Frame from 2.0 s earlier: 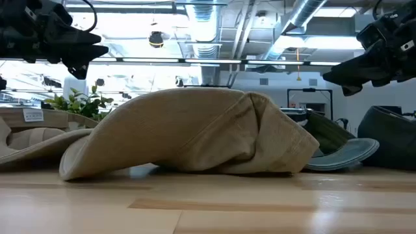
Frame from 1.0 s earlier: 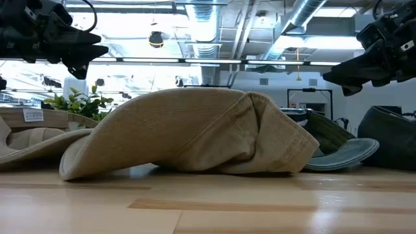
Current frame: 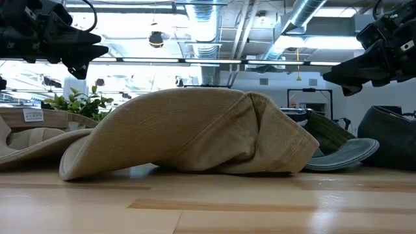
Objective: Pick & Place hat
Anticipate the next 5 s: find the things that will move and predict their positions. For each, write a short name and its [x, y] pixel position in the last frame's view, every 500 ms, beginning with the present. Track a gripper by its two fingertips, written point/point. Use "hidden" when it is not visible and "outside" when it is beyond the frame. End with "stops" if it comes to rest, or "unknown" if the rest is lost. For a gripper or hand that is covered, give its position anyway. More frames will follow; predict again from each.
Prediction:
robot's left gripper: [107, 51]/[101, 42] [109, 45]/[103, 37] [109, 31]/[103, 24] [116, 59]/[111, 49] [135, 74]/[132, 67] [148, 52]/[146, 45] [140, 57]/[136, 48] [131, 59]/[126, 50] [141, 100]/[141, 88] [145, 113]/[145, 101] [138, 124]/[141, 113]
robot's right gripper: [330, 74]/[323, 79] [330, 73]/[323, 79] [330, 72]/[322, 74] [328, 35]/[320, 42] [329, 43]/[323, 53] [350, 43]/[343, 55] [329, 40]/[320, 52] [314, 52]/[307, 62] [310, 65]/[303, 74] stops

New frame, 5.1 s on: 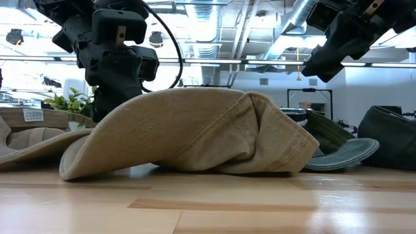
tan baseball cap: [195, 133] [195, 133] [193, 133] [195, 133] [197, 134] [202, 85] [204, 17] [208, 7] [212, 15] [212, 29] [214, 47]
robot's left gripper: [137, 123]/[140, 113] [138, 124]/[140, 113] [134, 136]/[137, 127] [136, 146]/[138, 137] [147, 133]/[147, 132] [154, 80]/[154, 80] [151, 23]/[151, 22] [170, 11]/[170, 10] [171, 7]/[171, 6] [174, 25]/[174, 24] [173, 40]/[173, 40]
robot's right gripper: [309, 64]/[302, 73] [309, 64]/[302, 73] [309, 63]/[302, 73] [308, 63]/[301, 72] [308, 63]/[301, 72] [307, 61]/[300, 70] [276, 37]/[273, 45] [269, 33]/[275, 35] [245, 46]/[249, 47] [227, 10]/[231, 11] [231, 40]/[234, 39]

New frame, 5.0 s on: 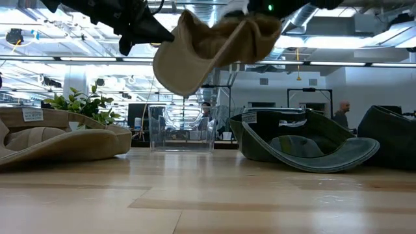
tan baseball cap: [214, 47] [213, 50] [212, 52] [209, 55] stops
robot's right gripper: [231, 40]/[234, 39] [246, 40]/[249, 38] [228, 30]/[232, 29] [223, 61]/[226, 58] [236, 47]/[238, 43] [228, 35]/[230, 32] [236, 14]/[241, 11] outside/[239, 2] [244, 30]/[245, 35] [243, 40]/[246, 49] [247, 46]/[249, 52]

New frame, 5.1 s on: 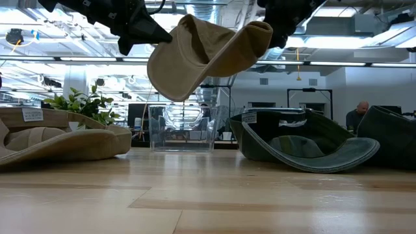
tan baseball cap: [206, 54] [206, 53] [207, 51] [234, 56] [250, 51] [258, 72] [267, 94] [270, 109] [265, 115] [263, 117] [263, 117]
robot's left gripper: [171, 41]/[171, 40] [171, 41]/[171, 40] [171, 40]/[172, 39] [171, 41]/[173, 35] [172, 40]/[174, 33] [173, 38]/[174, 31] [174, 33]/[175, 26] [174, 32]/[175, 24] [175, 32]/[176, 24] [175, 33]/[177, 25] [174, 36]/[175, 28]
robot's right gripper: [249, 46]/[249, 52] [248, 47]/[248, 51] [239, 30]/[239, 30] [234, 5]/[234, 5] [248, 6]/[248, 6] [261, 29]/[261, 30] [262, 56]/[262, 56] [255, 87]/[255, 87] [251, 96]/[251, 96] [250, 94]/[251, 94] [251, 90]/[255, 88]

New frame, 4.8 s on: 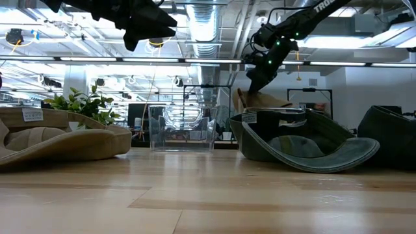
robot's left gripper: [175, 34]/[176, 26] [168, 45]/[169, 37] [132, 51]/[134, 40] outside outside outside outside outside outside outside outside
robot's right gripper: [248, 95]/[251, 93] [255, 74]/[260, 73] [256, 50]/[261, 52] [250, 31]/[252, 37] [260, 4]/[259, 15] outside/[270, 1] outside/[271, 4] [279, 1]/[274, 12] [279, 2]/[275, 13] stops

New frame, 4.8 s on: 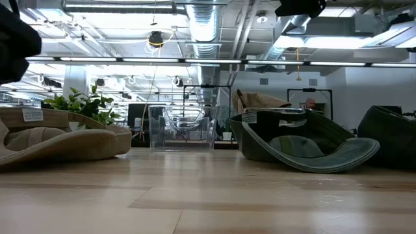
tan baseball cap: [44, 136] [53, 133] [68, 124] [107, 90] [169, 29] [179, 24] [197, 26] [213, 22] [211, 6] [211, 3] [212, 2]
robot's left gripper: outside outside outside [56, 97]/[56, 97] [130, 58]/[130, 58] [140, 54]/[140, 54] [171, 56]/[171, 56] [179, 53]/[179, 52] [179, 35]/[179, 34] stops
robot's right gripper: [280, 4]/[276, 14] [280, 4]/[276, 15] [280, 4]/[276, 15] outside/[265, 2] outside/[259, 6] outside outside outside [210, 10]/[210, 10] outside outside

